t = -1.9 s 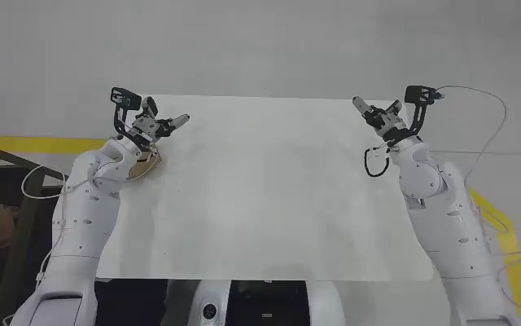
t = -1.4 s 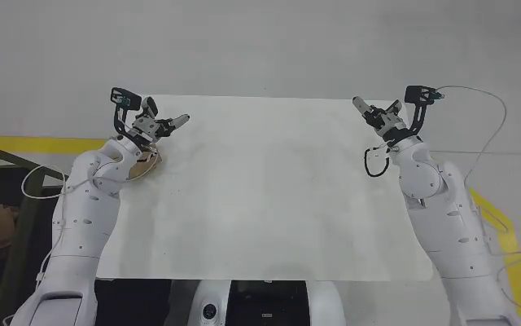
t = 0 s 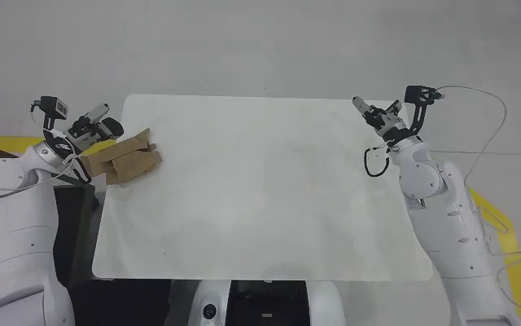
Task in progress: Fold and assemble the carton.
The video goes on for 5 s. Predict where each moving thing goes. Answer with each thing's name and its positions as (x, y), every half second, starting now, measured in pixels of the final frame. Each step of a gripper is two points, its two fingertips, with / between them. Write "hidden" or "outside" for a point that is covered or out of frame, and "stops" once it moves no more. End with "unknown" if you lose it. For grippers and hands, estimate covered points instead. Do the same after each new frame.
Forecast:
brown cardboard carton: (125, 159) (125, 159) (125, 159) (125, 159) (125, 159) (125, 159) (125, 159) (124, 155) (121, 135) (138, 116) (170, 98)
robot's left gripper: (120, 125)/(105, 105) (120, 125)/(105, 105) (96, 127)/(84, 104) (57, 142)/(47, 113) (51, 164)/(58, 135) (71, 175)/(85, 150) (79, 175)/(92, 156) (89, 162)/(89, 162) (77, 137)/(77, 137) (81, 110)/(81, 110) (114, 85)/(113, 84)

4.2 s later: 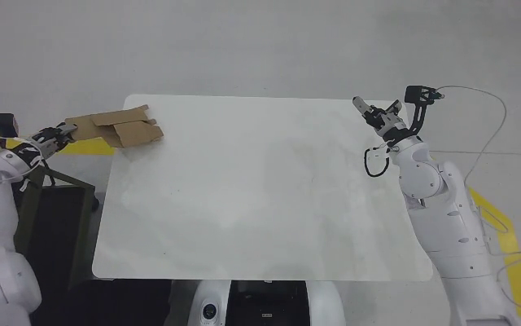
brown cardboard carton: (120, 127) (151, 109) (182, 90) (218, 93) (258, 110) (263, 140) (268, 170) (269, 183) stops
robot's left gripper: (75, 125)/(75, 125) (94, 100)/(94, 100) (129, 77)/(129, 77) (181, 77)/(180, 77) (220, 91)/(220, 91) (243, 119)/(243, 119) (244, 142)/(244, 141) (243, 147)/(243, 147) stops
robot's right gripper: (352, 99)/(386, 103) (352, 99)/(386, 103) (352, 99)/(386, 103) (352, 99)/(386, 103) (352, 99)/(386, 103) (352, 99)/(386, 103) (352, 99)/(386, 103) (352, 99)/(386, 103) (352, 99)/(386, 103) (348, 104)/(370, 108) (310, 131)/(317, 132)

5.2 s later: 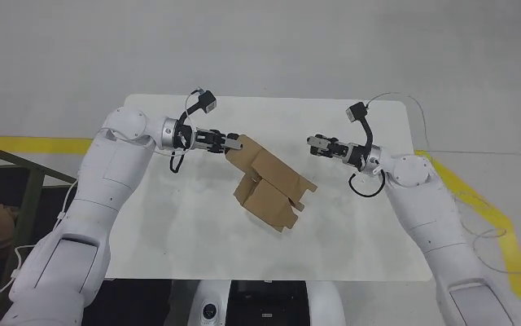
brown cardboard carton: (269, 183) (269, 183) (271, 189) (273, 195) (272, 198) (272, 193) (273, 168) (266, 140) (269, 134) (274, 123) (273, 116)
robot's left gripper: (243, 147)/(243, 147) (243, 147)/(243, 147) (246, 150)/(246, 150) (248, 157)/(248, 157) (248, 158)/(248, 158) (244, 157)/(247, 153) (228, 142)/(230, 127) (225, 137)/(226, 121) (225, 139)/(228, 124) (230, 141)/(235, 123) (241, 140)/(245, 127)
robot's right gripper: (309, 141)/(308, 142) (300, 156)/(297, 156) (296, 165)/(292, 166) (284, 178)/(282, 179) (276, 188)/(275, 188) (276, 184)/(276, 184) (276, 160)/(276, 160) (279, 134)/(279, 134) (279, 132)/(279, 133) (292, 117)/(292, 118) (284, 117)/(284, 117)

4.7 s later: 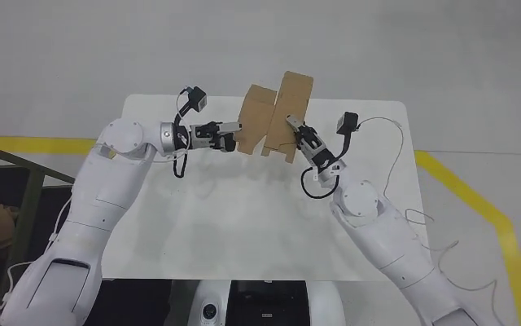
brown cardboard carton: (276, 117) (271, 116) (266, 116) (264, 129) (264, 152) (263, 168) (262, 184) (262, 202) (262, 217) (261, 213) (262, 212)
robot's left gripper: (235, 142)/(240, 126) (244, 136)/(247, 129) (242, 129)/(242, 129) (233, 138)/(233, 138) (233, 156)/(233, 156) (228, 170)/(228, 169) (231, 180)/(231, 180) (230, 200)/(230, 200) (231, 209)/(231, 209) (231, 205)/(231, 205) (232, 203)/(232, 203)
robot's right gripper: (288, 116)/(288, 116) (281, 118)/(281, 118) (283, 113)/(280, 120) (312, 111)/(295, 128) (315, 139)/(297, 159) (309, 159)/(299, 175) (313, 164)/(304, 170) (314, 174)/(302, 184) (303, 184)/(293, 193) (297, 195)/(290, 200) (293, 204)/(289, 206)

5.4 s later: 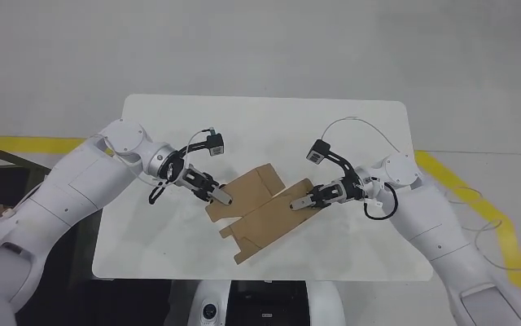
brown cardboard carton: (261, 212) (268, 198) (274, 183) (274, 174) (271, 174) stops
robot's left gripper: (232, 203)/(232, 203) (226, 197)/(225, 189) (224, 187)/(223, 162) (236, 165)/(236, 142) (233, 155)/(229, 133) (234, 151)/(225, 126) (240, 150)/(238, 130) (240, 154)/(242, 139) (246, 155)/(250, 148) (241, 155)/(246, 149) (242, 159)/(247, 155)
robot's right gripper: (290, 207)/(290, 208) (294, 201)/(294, 201) (300, 187)/(300, 187) (295, 183)/(295, 184) stops

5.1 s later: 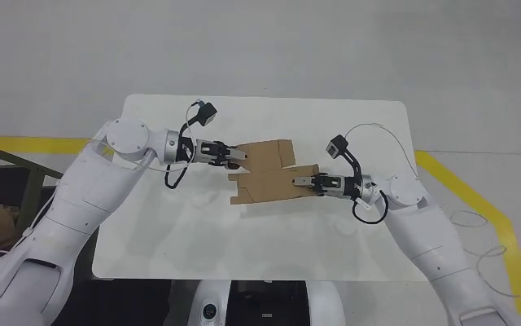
robot's right gripper: (292, 181)/(292, 181) (292, 181)/(292, 181) (291, 181)/(291, 181) (291, 181)/(291, 181) (309, 163)/(307, 173) (311, 158)/(300, 165) (309, 163)/(288, 170) (304, 161)/(280, 170) (310, 155)/(280, 165) (310, 157)/(281, 166) (305, 162)/(279, 173)

